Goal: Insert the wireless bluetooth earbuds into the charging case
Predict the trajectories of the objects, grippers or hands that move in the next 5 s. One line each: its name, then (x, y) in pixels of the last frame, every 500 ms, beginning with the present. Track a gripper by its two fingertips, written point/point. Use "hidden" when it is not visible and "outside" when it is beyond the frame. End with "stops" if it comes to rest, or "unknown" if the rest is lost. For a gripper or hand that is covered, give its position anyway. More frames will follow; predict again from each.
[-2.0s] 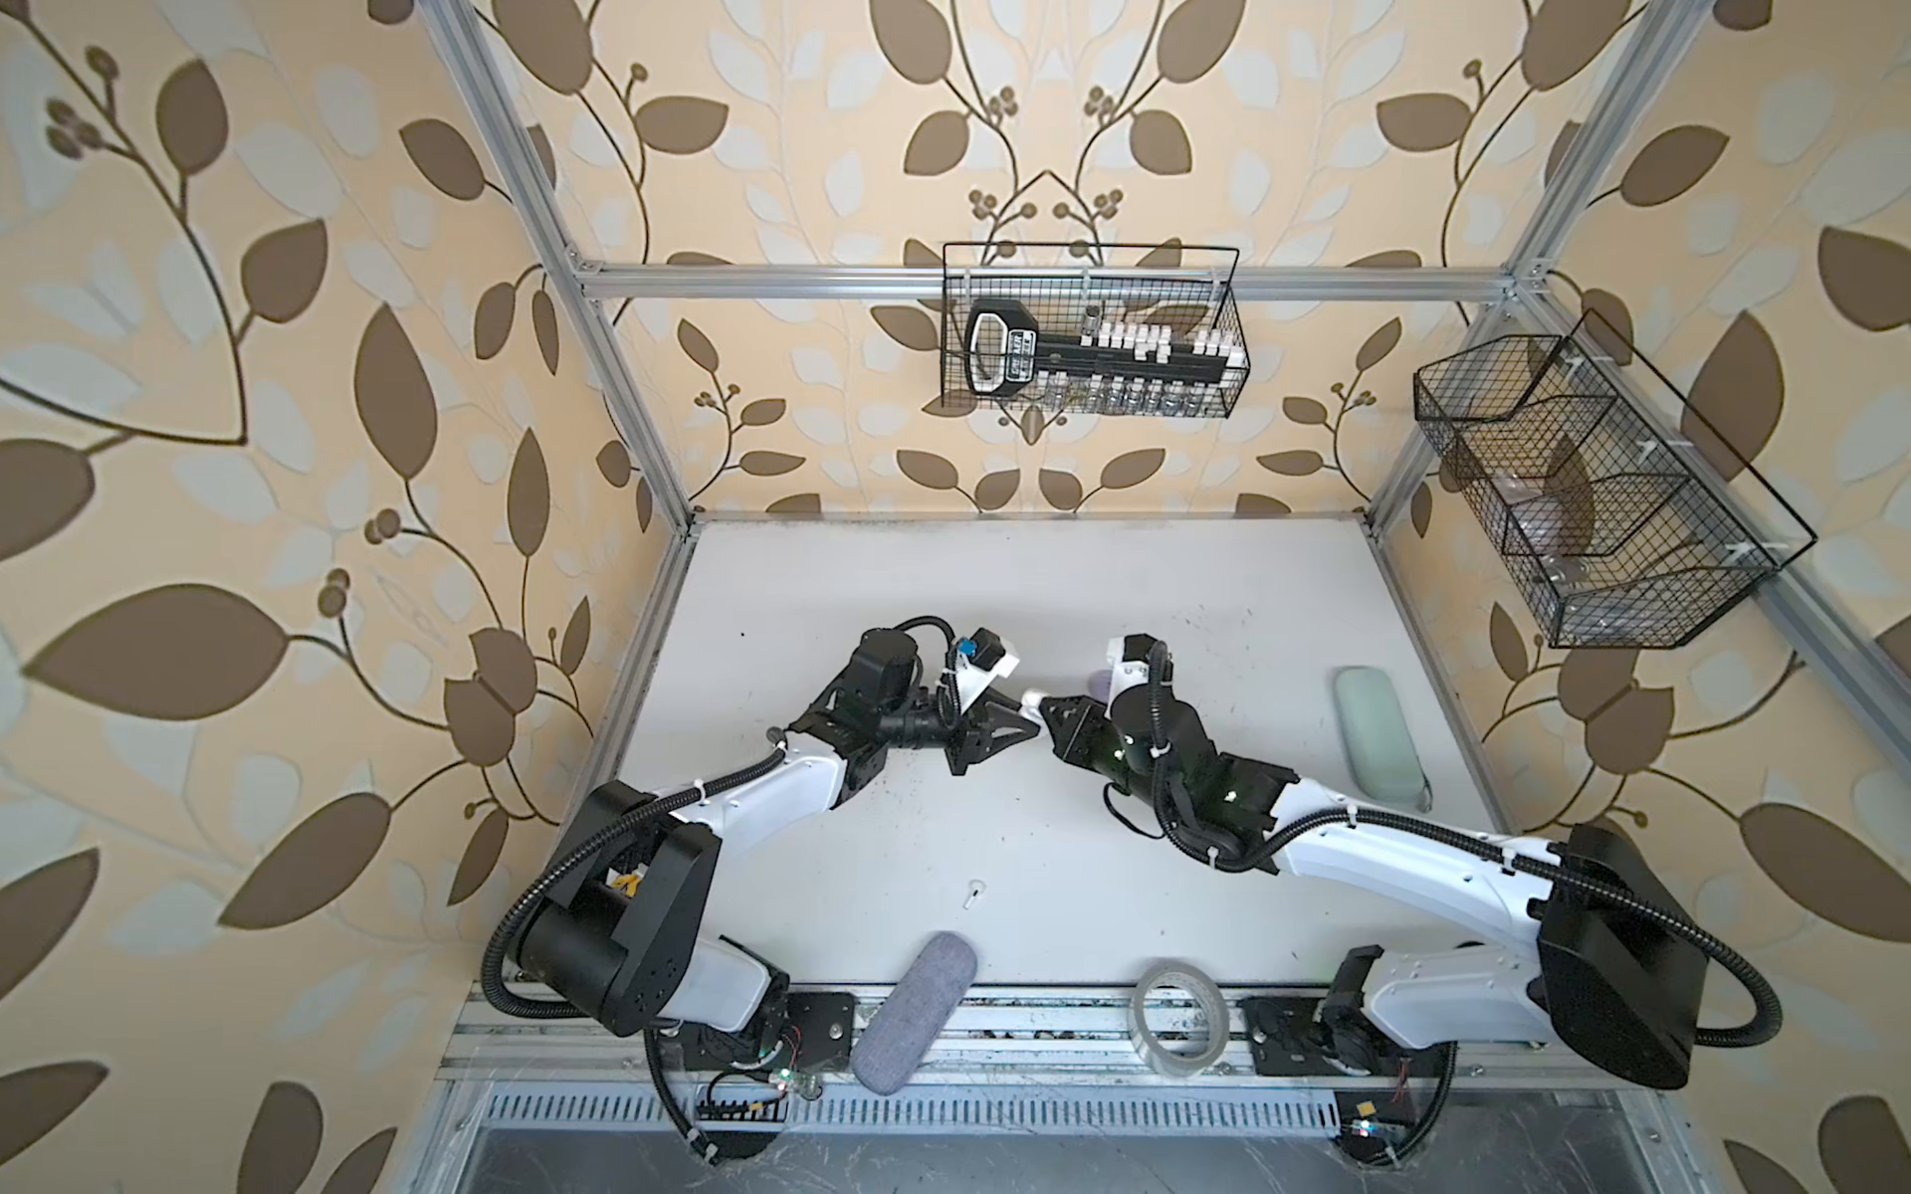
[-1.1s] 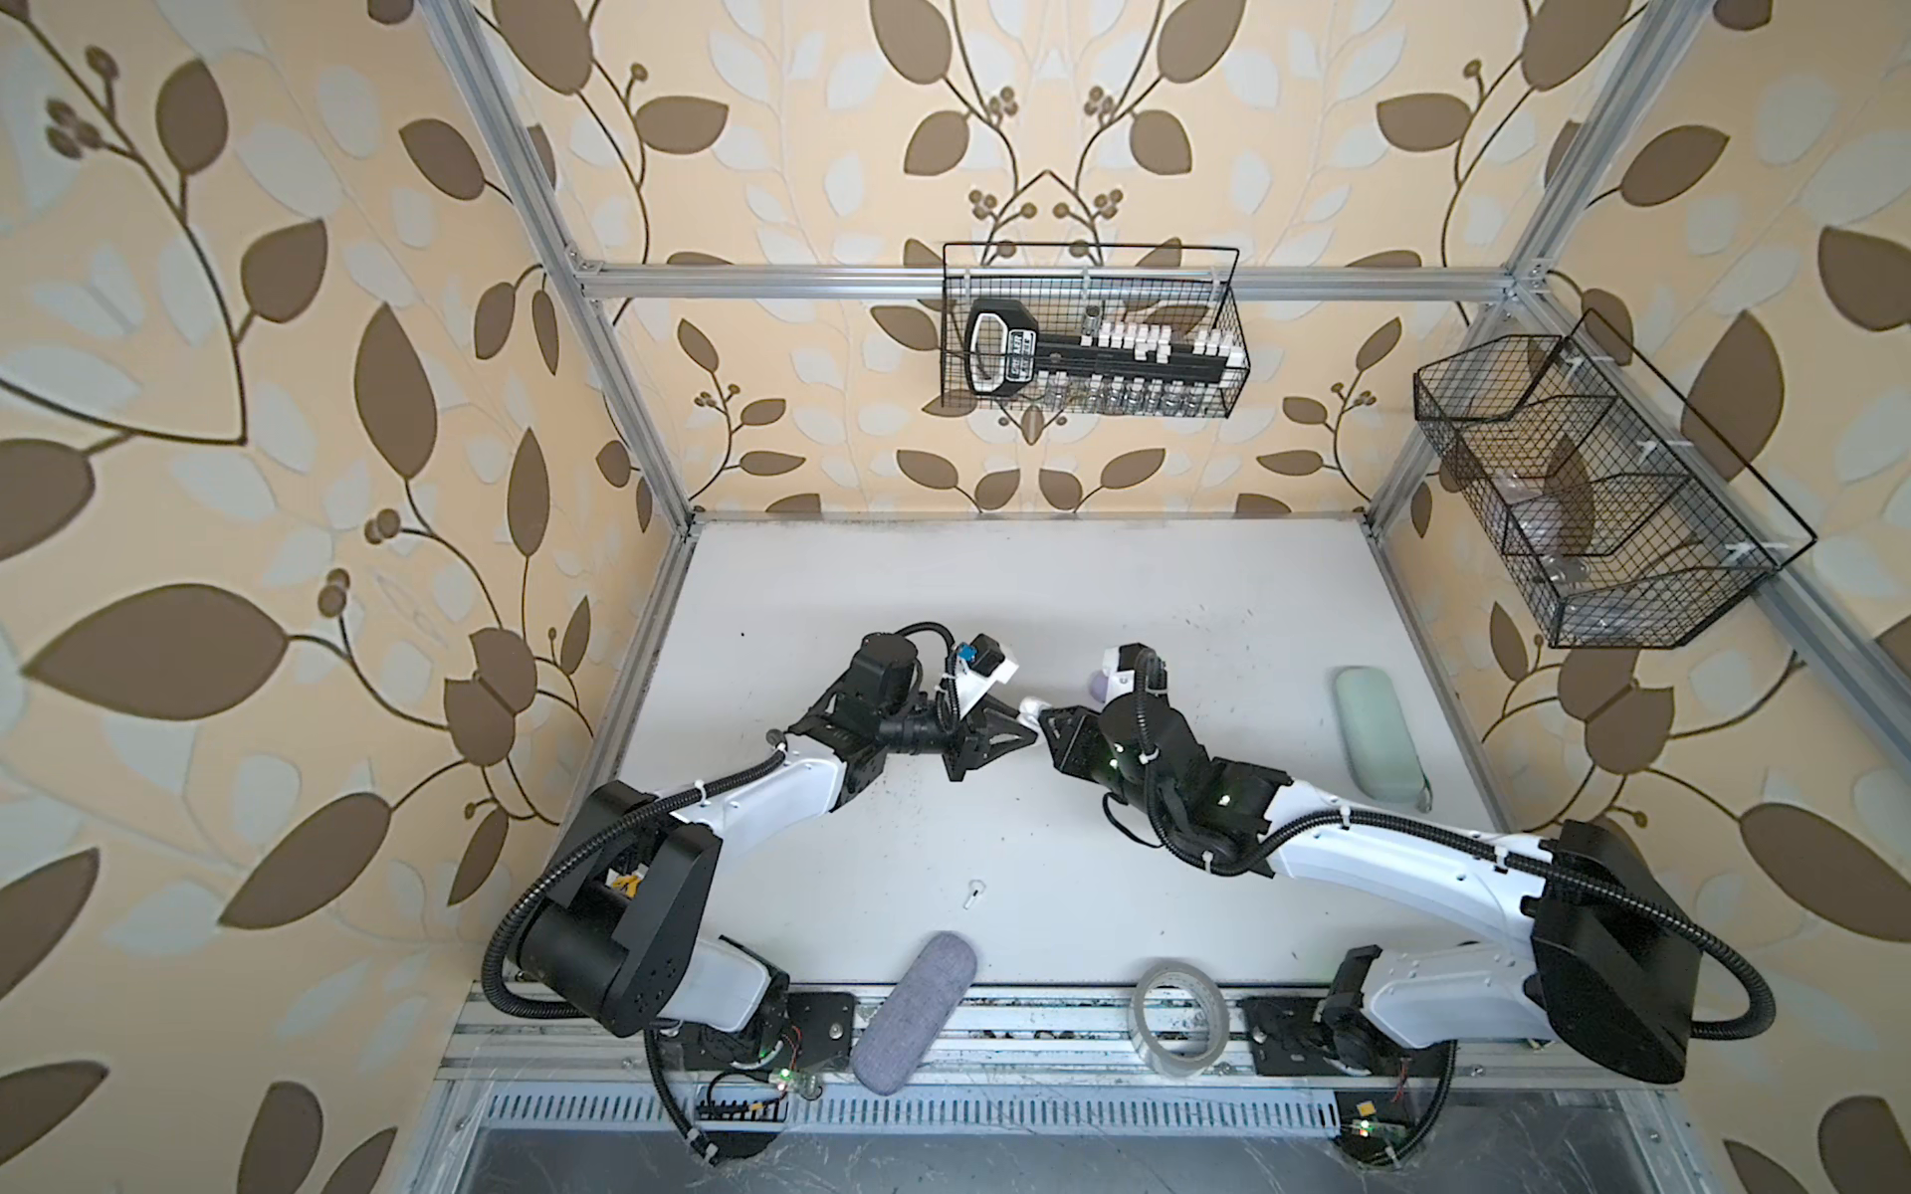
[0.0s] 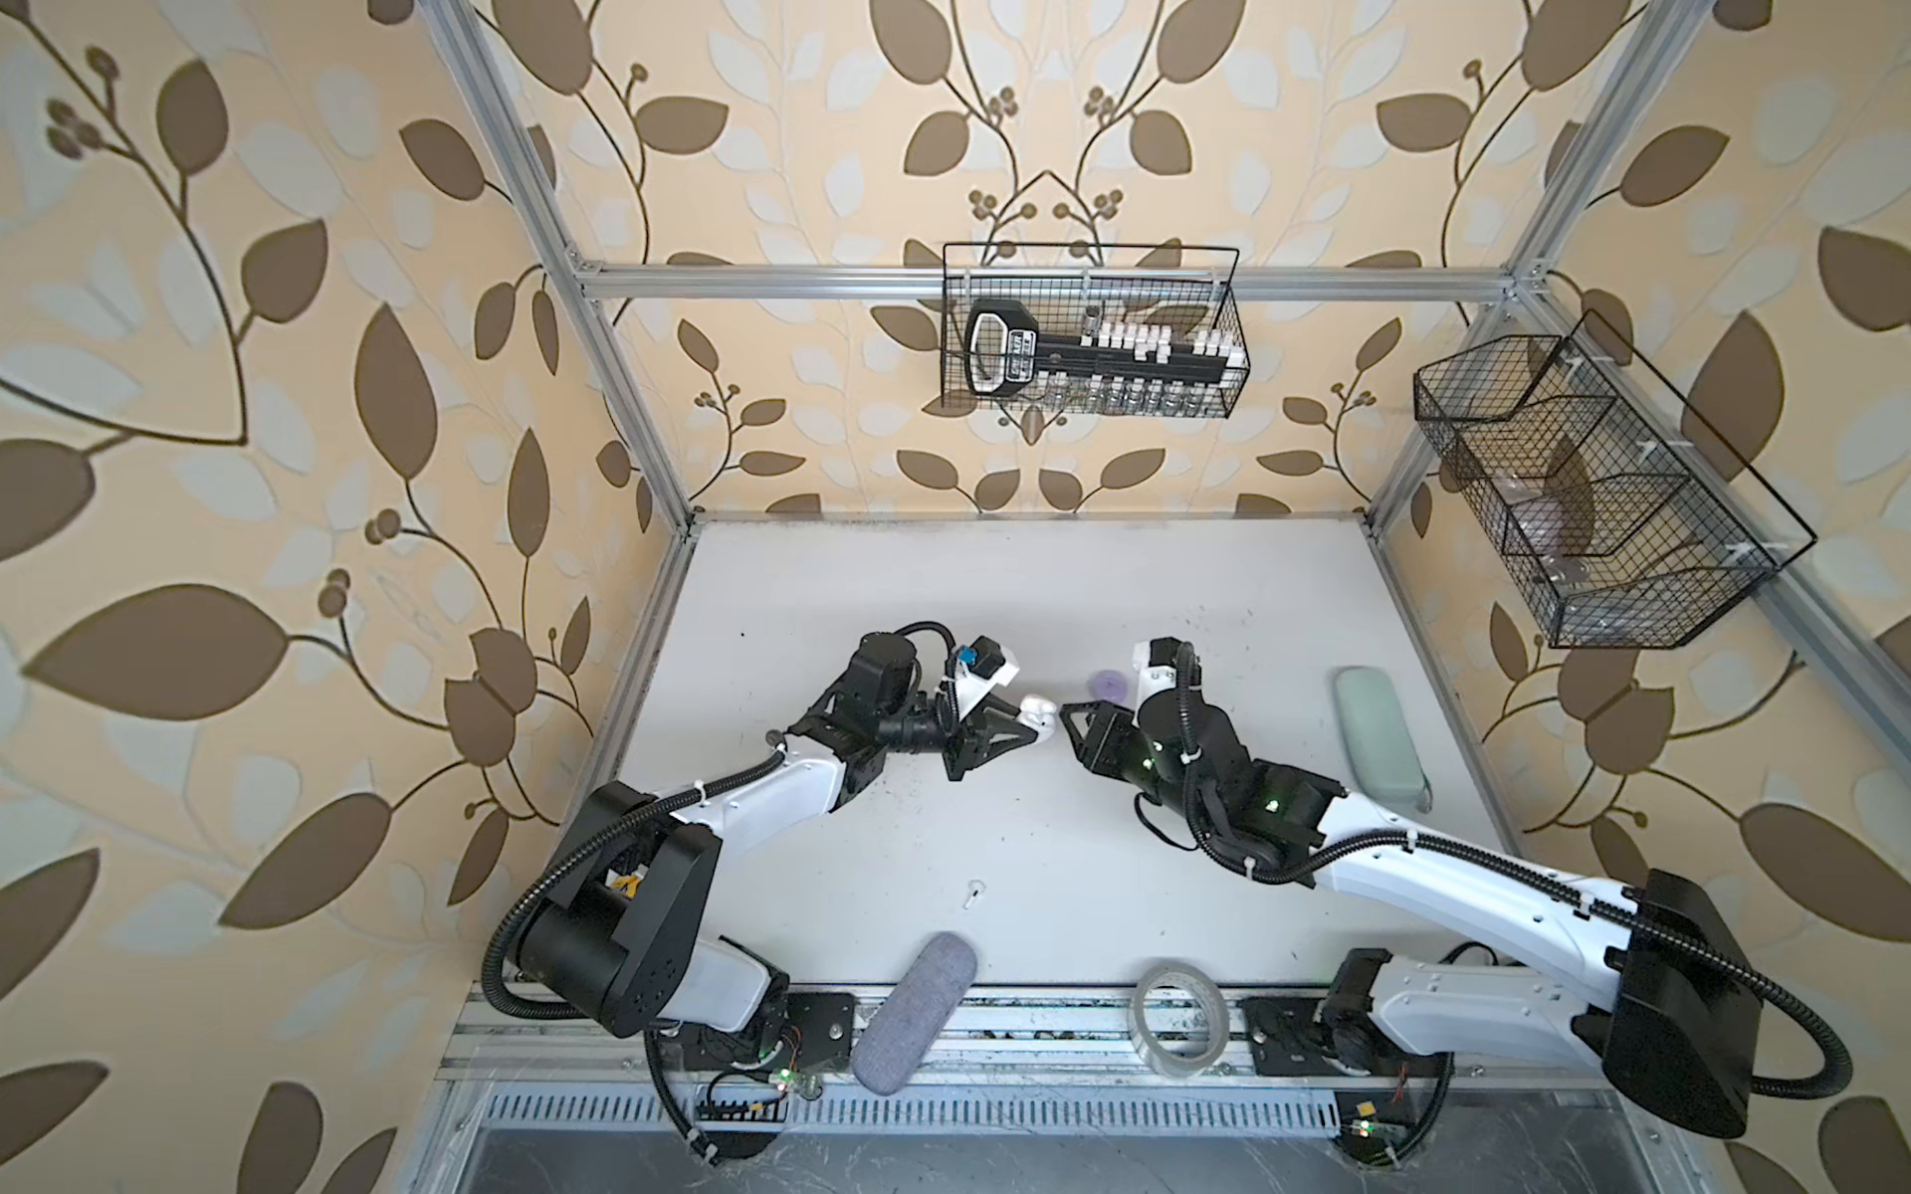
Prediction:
robot's left gripper: (1029, 721)/(1033, 733) (1027, 730)/(1031, 744) (1023, 731)/(1028, 745) (1016, 719)/(1022, 733) (1003, 699)/(1011, 712) stops
robot's right gripper: (1063, 711)/(1087, 719) (1042, 775)/(1068, 777) (994, 859)/(1020, 854) (965, 897)/(990, 890) (966, 905)/(990, 897) (954, 898)/(977, 890) stops

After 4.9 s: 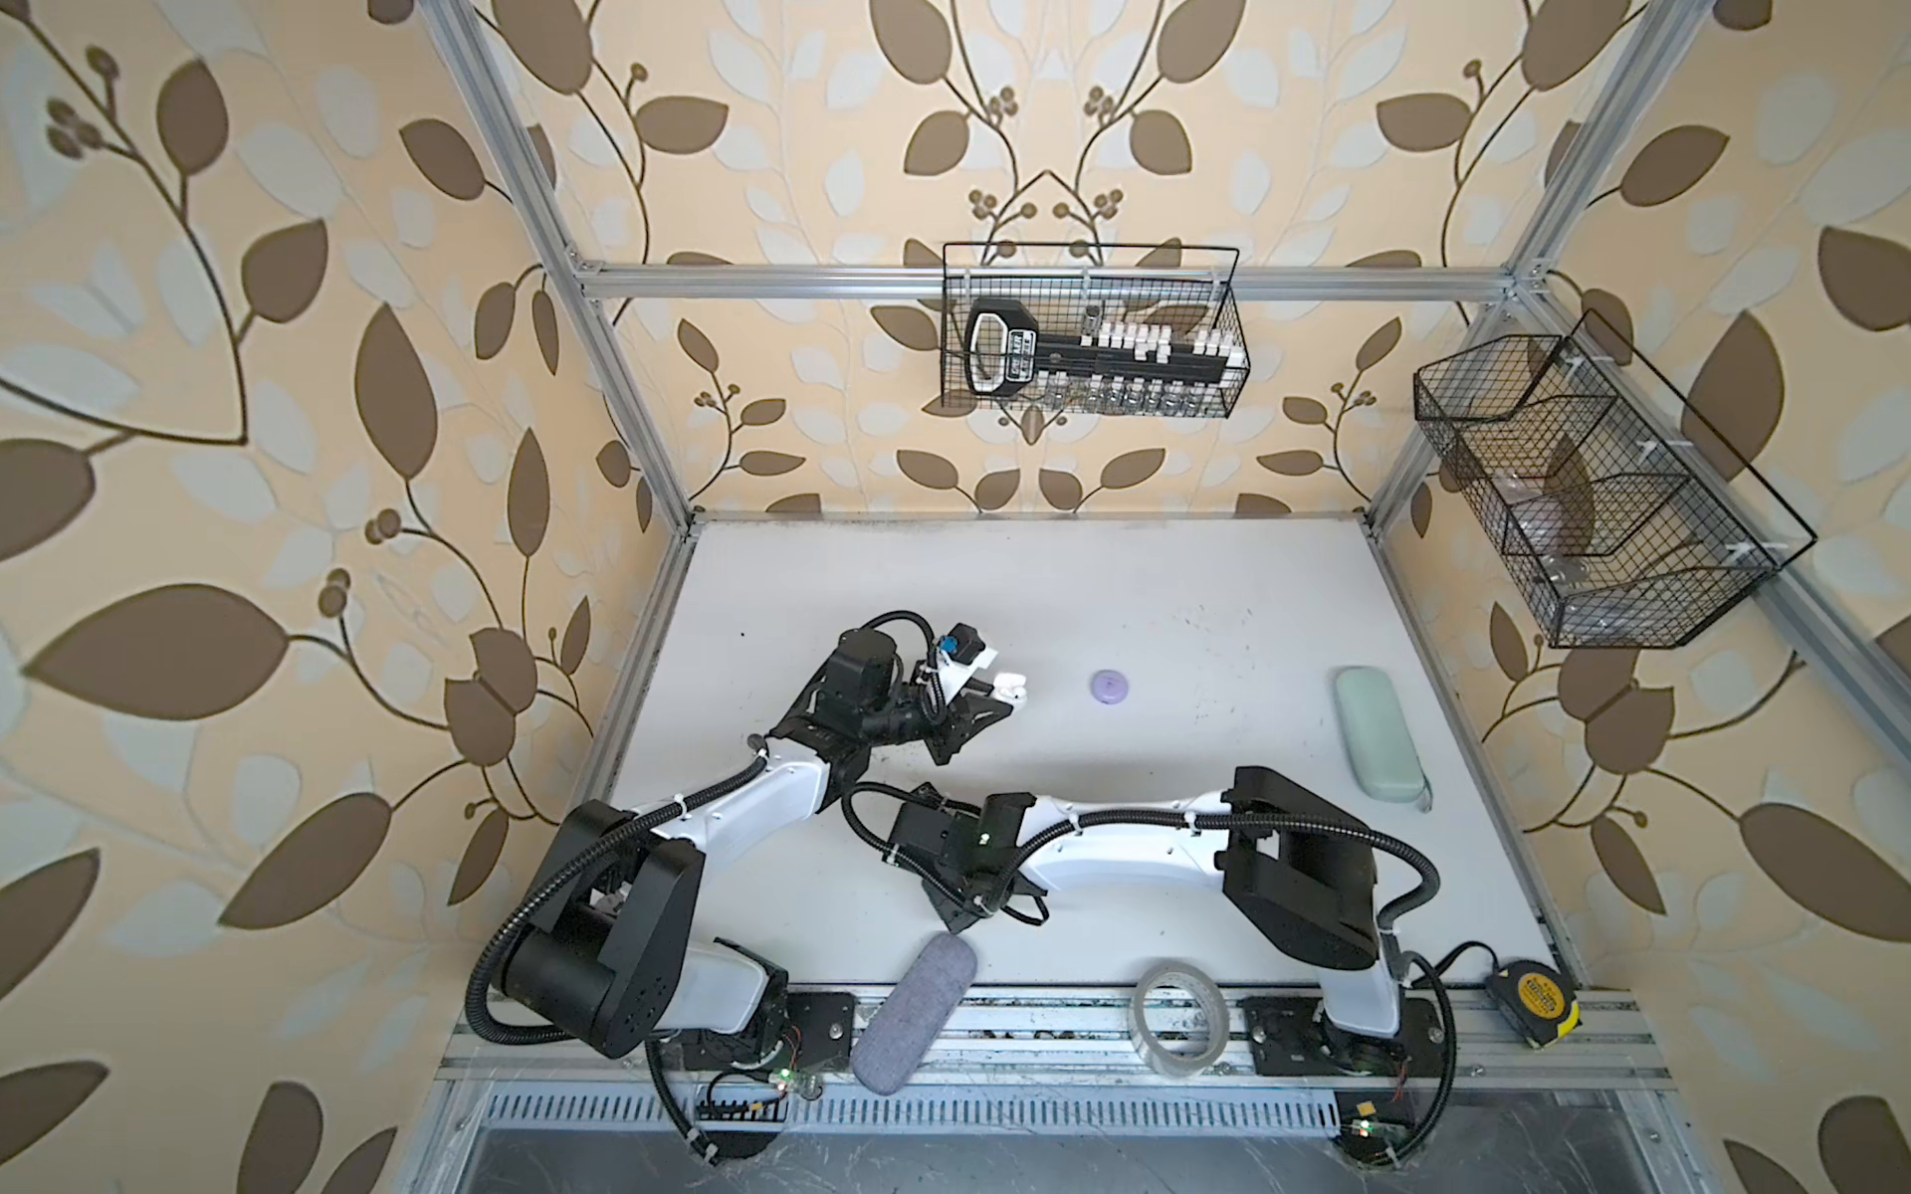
white charging case: (1009, 690) (1009, 690) (1009, 690) (1009, 692) (1016, 697) (1023, 705) (1029, 714) stops
robot's left gripper: (1000, 695)/(1008, 707) (1000, 695)/(1008, 707) (1001, 696)/(1008, 707) (1005, 700)/(1011, 712) (1009, 704)/(1015, 716) (1013, 709)/(1019, 722) (1026, 725)/(1030, 738) stops
robot's right gripper: (958, 896)/(974, 885) (960, 893)/(972, 885) (990, 870)/(1002, 863) (1050, 809)/(1063, 806) (1059, 734)/(1072, 733) (1054, 713)/(1067, 712) (1037, 702)/(1050, 701) stops

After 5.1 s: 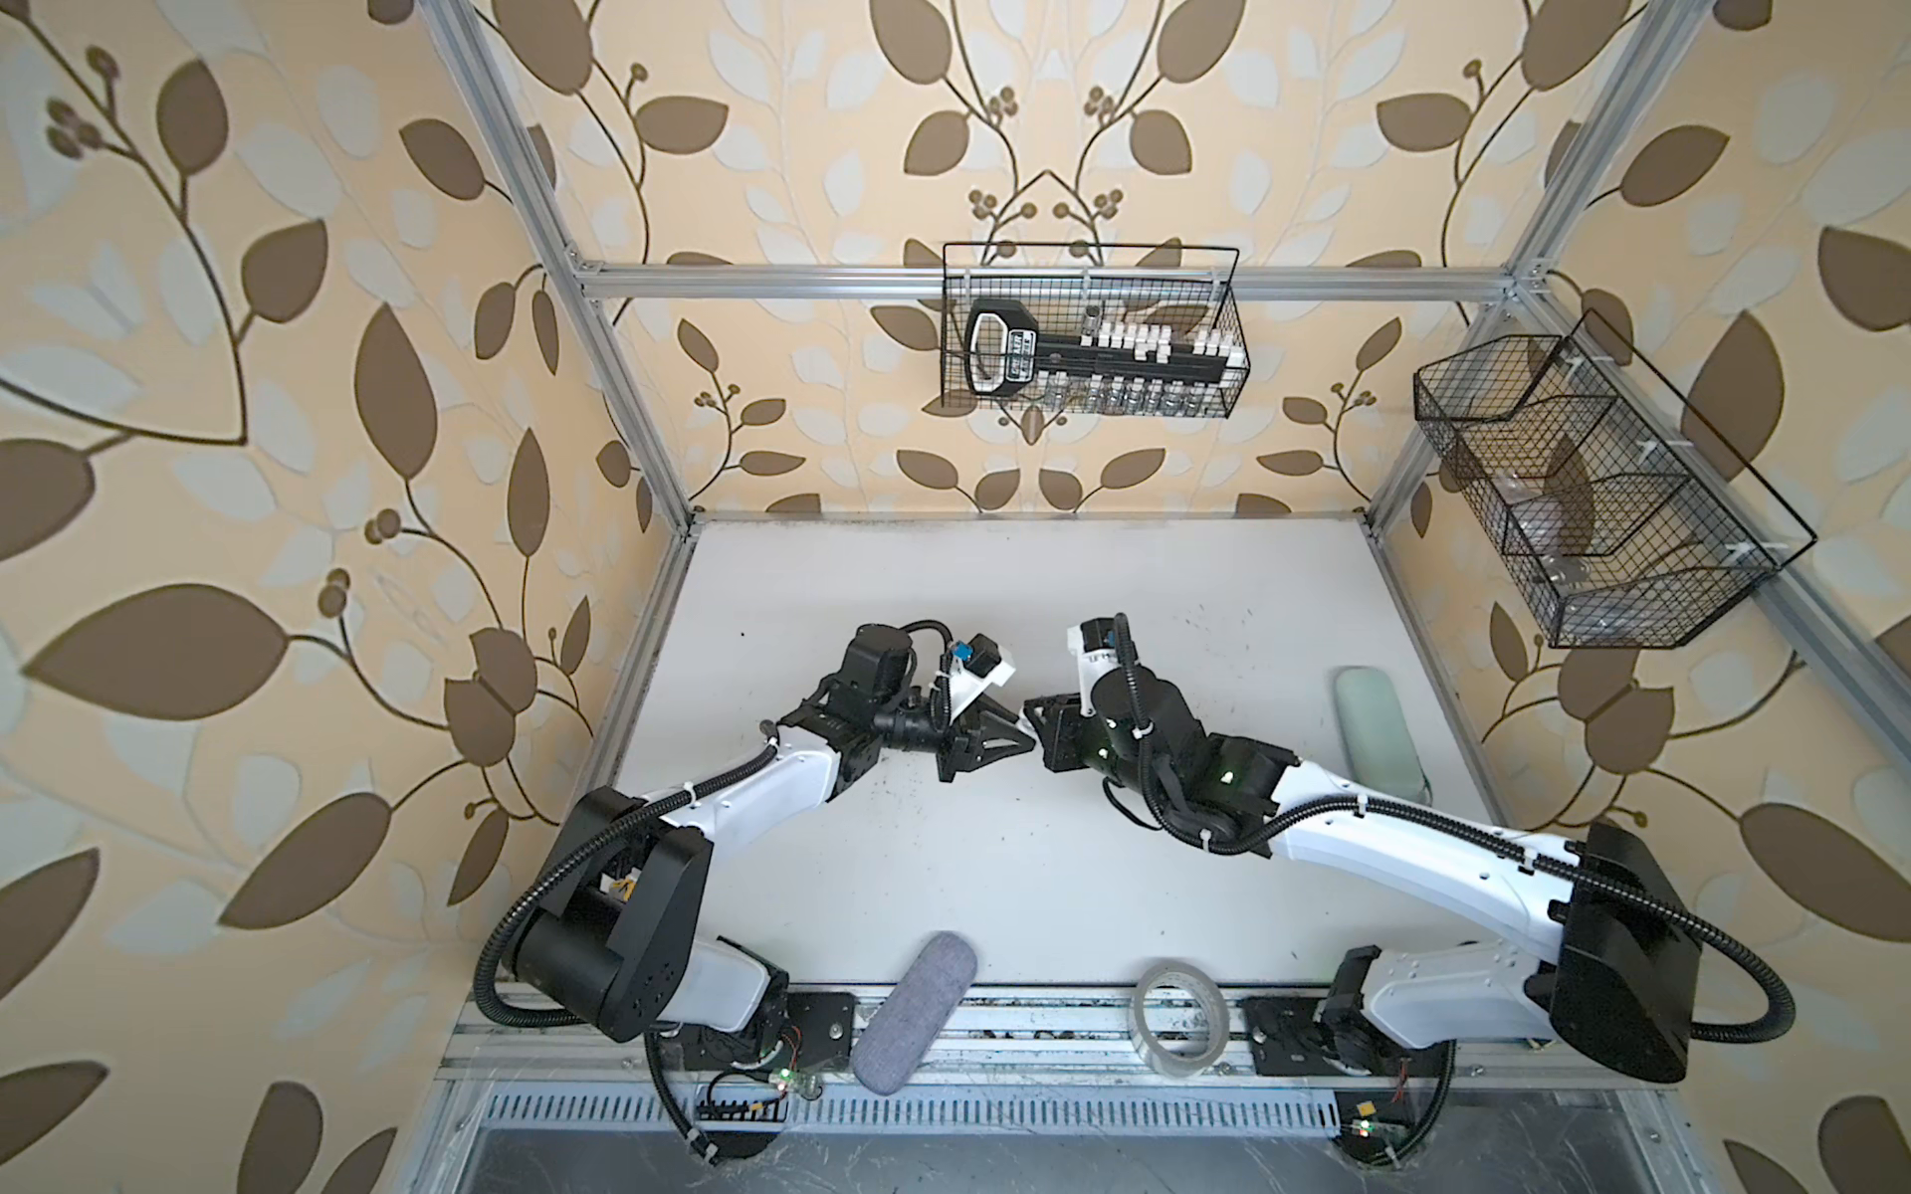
white charging case: (1030, 722) (1030, 725) (1030, 725) (1030, 728) (1030, 731) (1030, 731) (1030, 731) (1030, 731) (1033, 731) (1045, 740) (1057, 761)
white earbud: (1024, 710) (1021, 719) (1021, 719) (1021, 724) (1021, 728) (1021, 728) (1021, 728) (1021, 728) (1027, 728) (1039, 737) (1051, 761)
robot's left gripper: (1030, 731)/(1033, 744) (1030, 732)/(1033, 744) (1029, 733)/(1033, 746) (1029, 734)/(1032, 746) (1028, 737)/(1031, 749) (1028, 737)/(1031, 749) (1028, 737)/(1031, 749) (1028, 737)/(1031, 749) (1029, 738)/(1033, 751) (1036, 747)/(1039, 760) (1047, 768)/(1049, 782)
robot's right gripper: (1026, 707)/(1038, 706) (1023, 715)/(1035, 714) (1024, 716)/(1036, 715) (1024, 721)/(1036, 720) (1022, 724)/(1037, 723) (1022, 724)/(1037, 723) (1019, 725)/(1041, 723) (1024, 724)/(1047, 722) (1034, 719)/(1057, 717) (1057, 707)/(1082, 706) (1083, 707)/(1106, 709)

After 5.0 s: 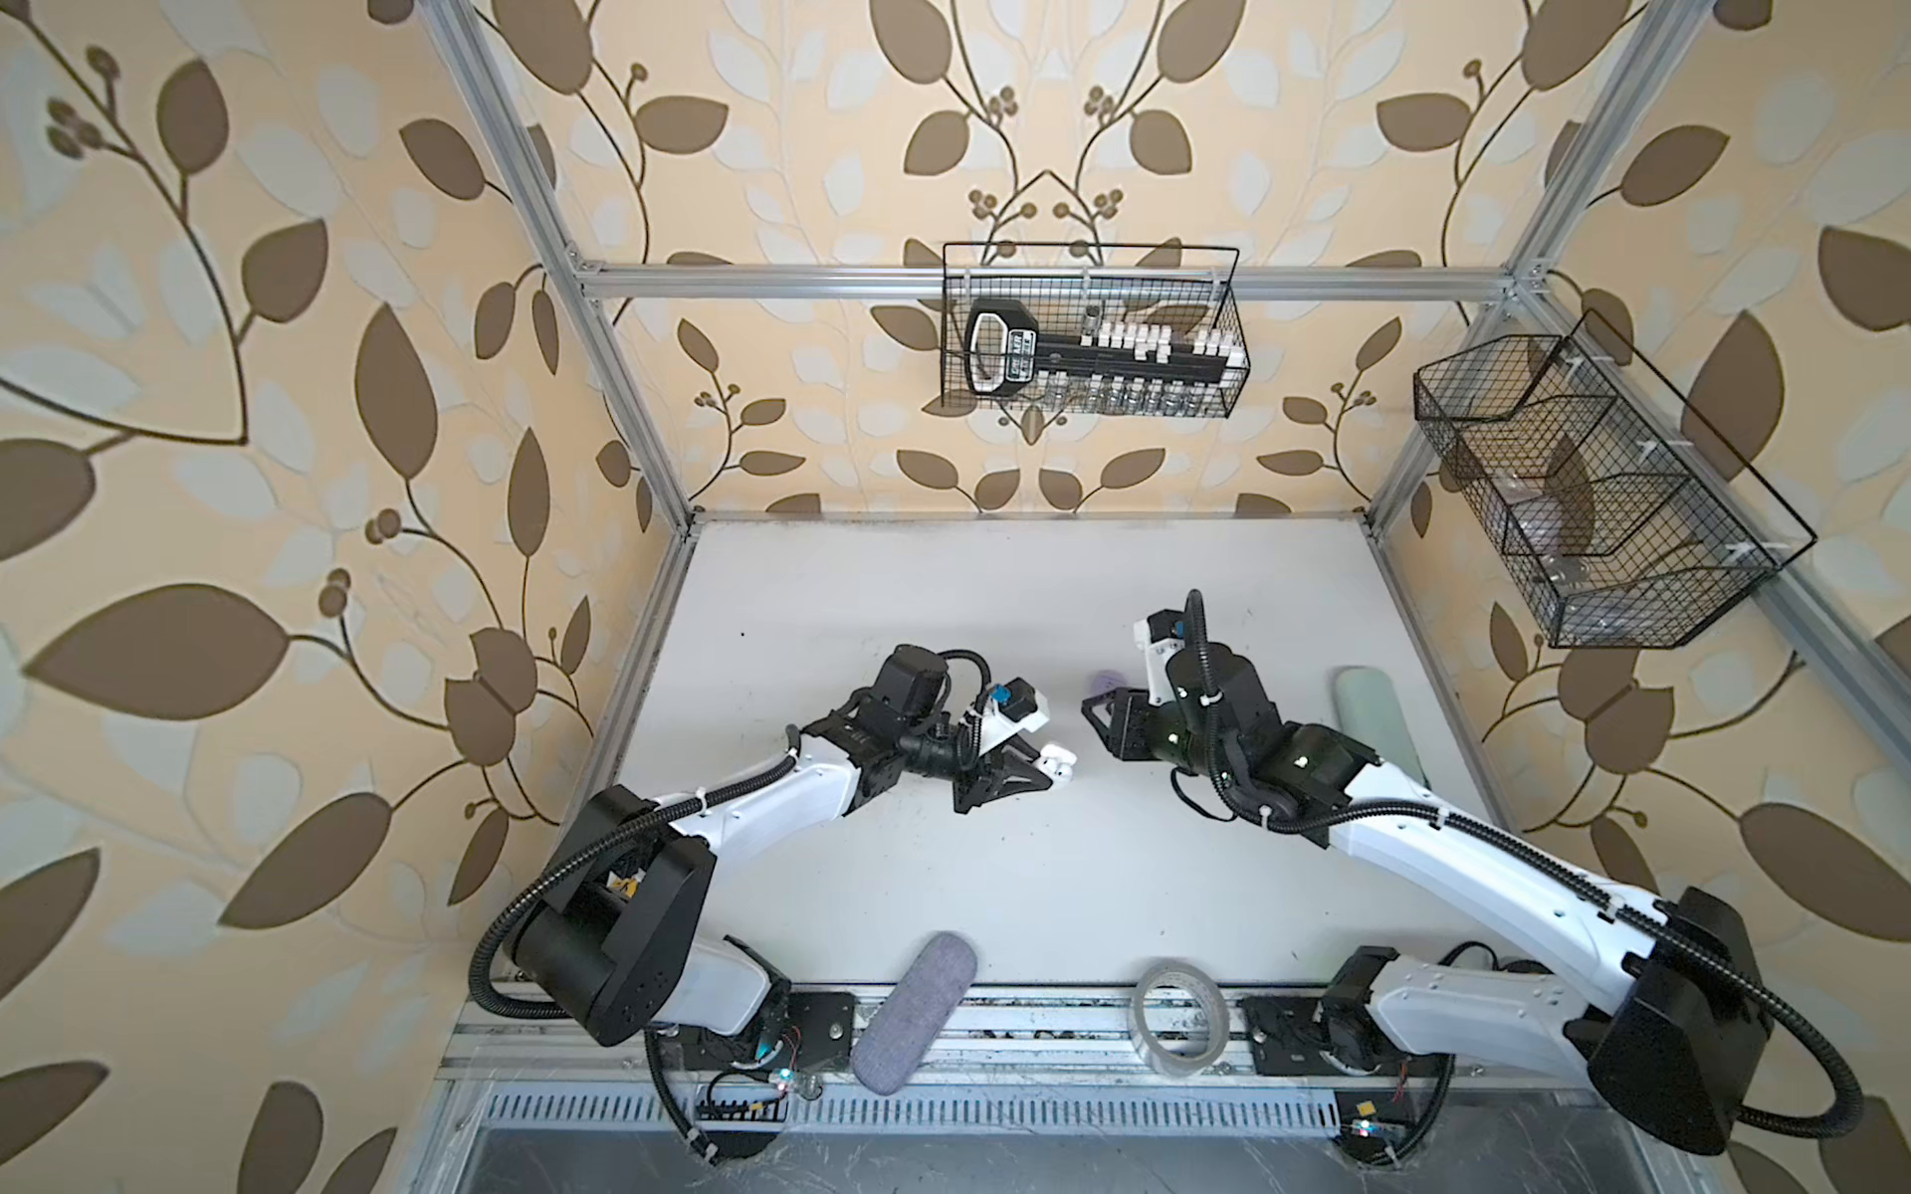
white charging case: (1057, 761) (1057, 776) (1059, 785) (1060, 792) (1059, 795) (1057, 795) (1057, 789) (1057, 783) (1055, 771) (1043, 742) (1032, 723)
robot's left gripper: (1047, 768)/(1049, 782) (1050, 778)/(1051, 794) (1051, 786)/(1052, 802) (1050, 795)/(1052, 811) (1048, 798)/(1050, 815) (1048, 796)/(1050, 812) (1049, 795)/(1051, 811) (1051, 785)/(1053, 800) (1045, 770)/(1049, 785) (1034, 743)/(1039, 757) (1021, 721)/(1029, 734)
robot's right gripper: (1083, 708)/(1106, 709) (1068, 735)/(1088, 738) (1050, 749)/(1069, 753) (1029, 757)/(1045, 762) (1019, 760)/(1034, 765) (1019, 772)/(1034, 777) (1020, 769)/(1036, 774) (1046, 744)/(1068, 750) (1066, 734)/(1110, 743) (1103, 715)/(1157, 726) (1153, 716)/(1216, 722)

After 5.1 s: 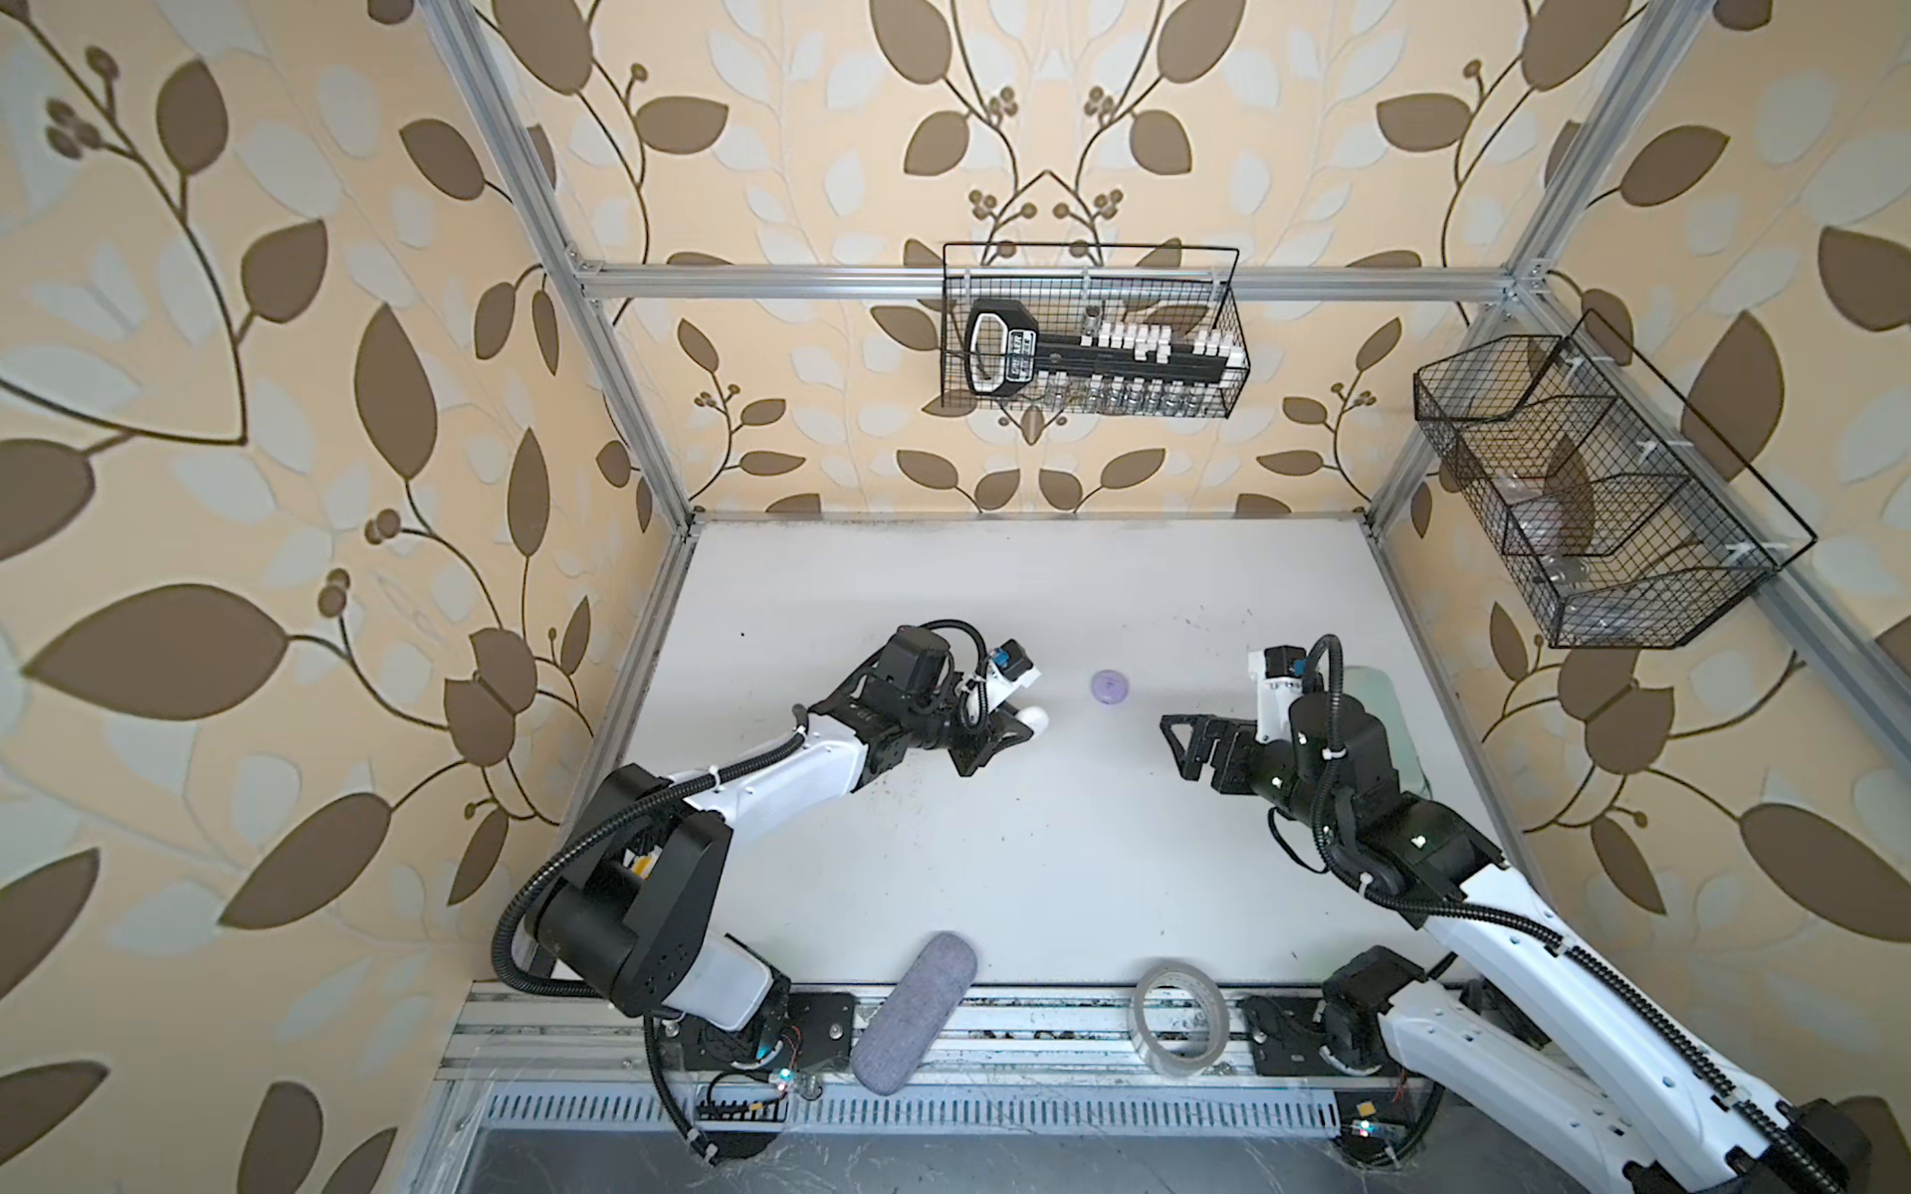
robot's left gripper: (1021, 720)/(1028, 733) (1022, 710)/(1030, 720) (1024, 730)/(1031, 737) (1020, 726)/(1027, 730) (1015, 726)/(1022, 728) (1012, 726)/(1021, 727) (1009, 727)/(1026, 729) (1001, 716)/(1023, 721) (976, 703)/(998, 713) (905, 630)/(947, 646) (820, 629)/(885, 641)
robot's right gripper: (1164, 722)/(1230, 729) (1199, 753)/(1273, 760) (1202, 758)/(1277, 764) (1199, 759)/(1276, 762) (1205, 756)/(1285, 761) (1206, 755)/(1288, 760) (1207, 755)/(1288, 760) (1206, 755)/(1287, 760) (1206, 756)/(1287, 761) (1203, 758)/(1285, 762) (1204, 712)/(1286, 721)

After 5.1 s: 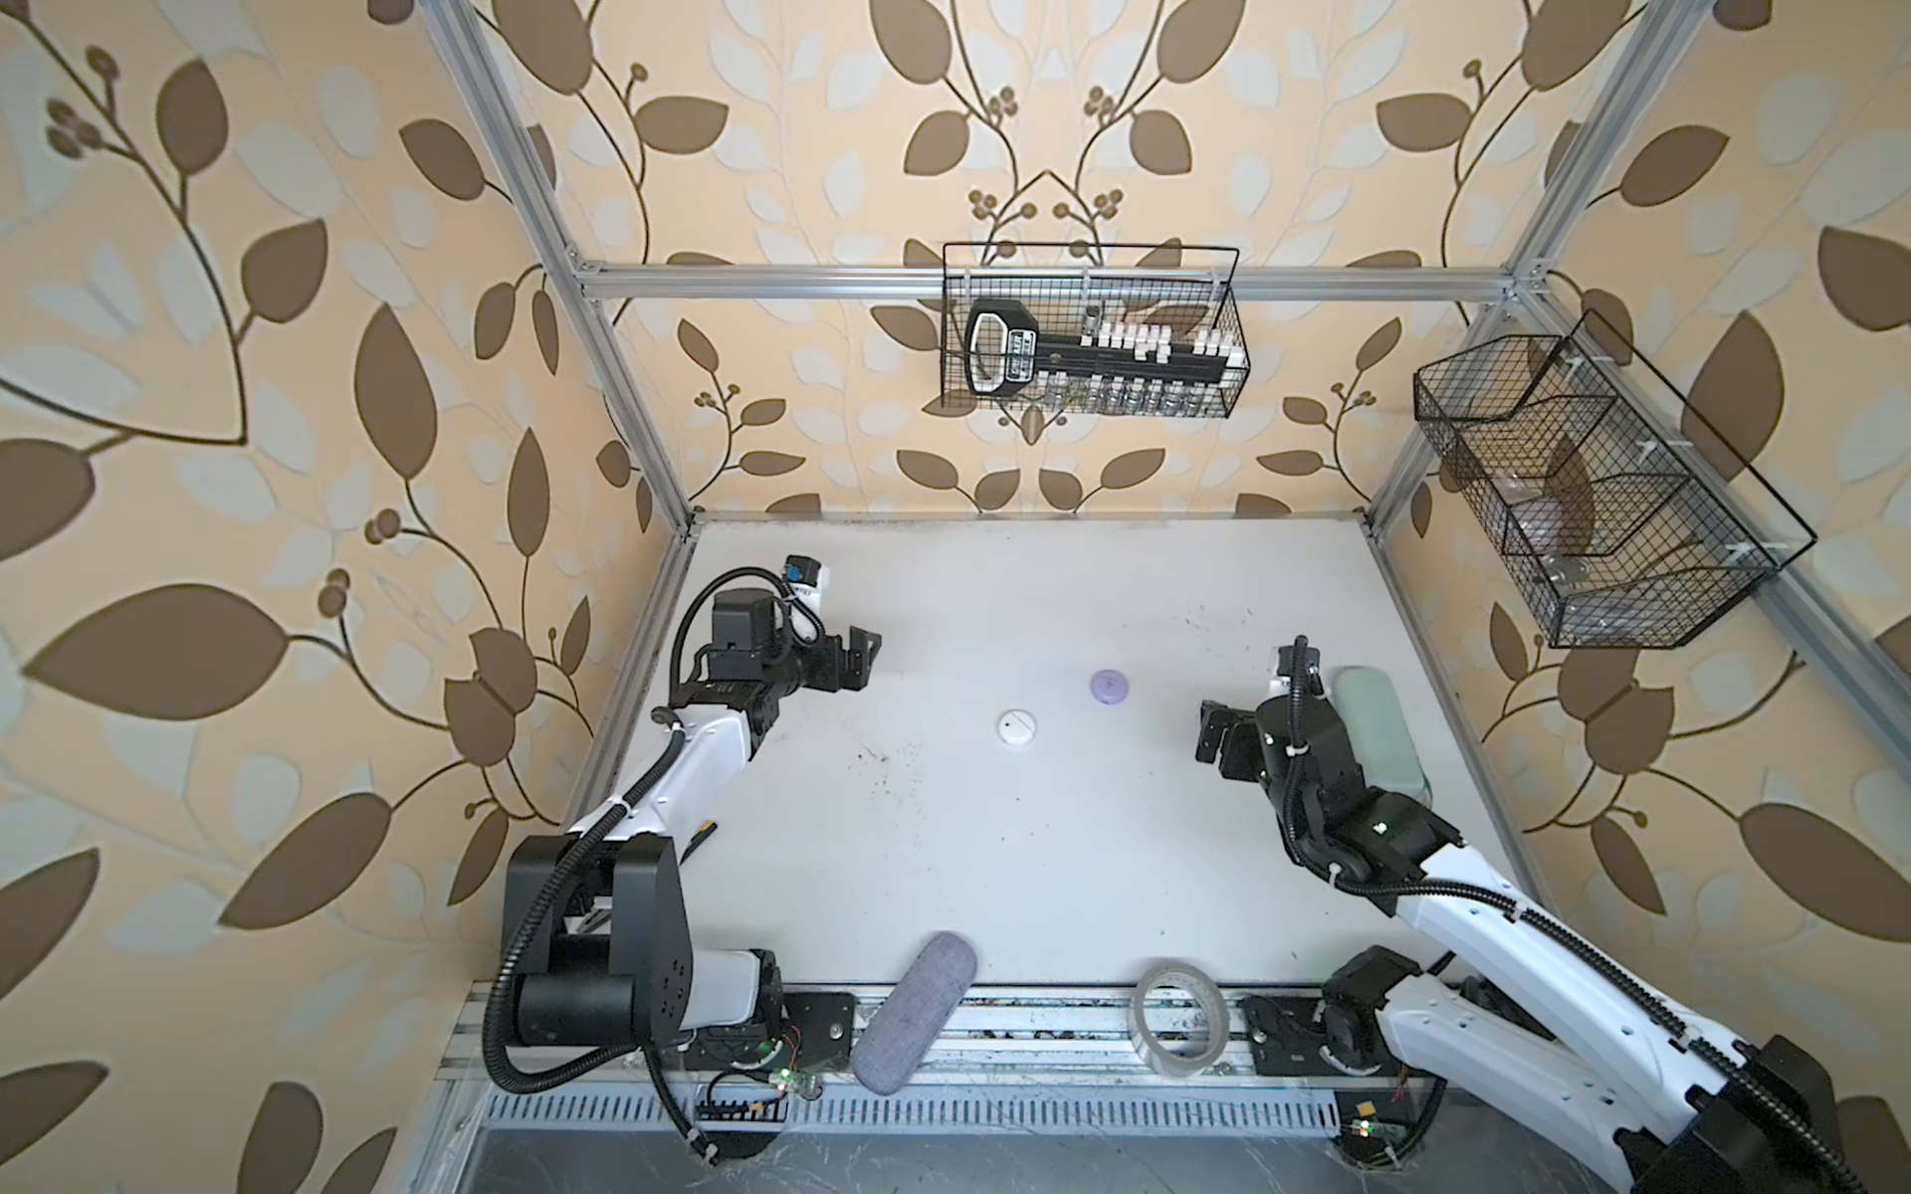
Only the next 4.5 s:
robot's left gripper: (810, 631)/(875, 640) (776, 665)/(842, 663) (769, 683)/(837, 681) stops
robot's right gripper: (1205, 706)/(1287, 717) (1237, 679)/(1323, 692) (1240, 687)/(1323, 697) (1236, 690)/(1319, 694) (1232, 699)/(1314, 699) (1250, 697)/(1331, 703) (1249, 693)/(1328, 697) (1249, 692)/(1326, 696) stops

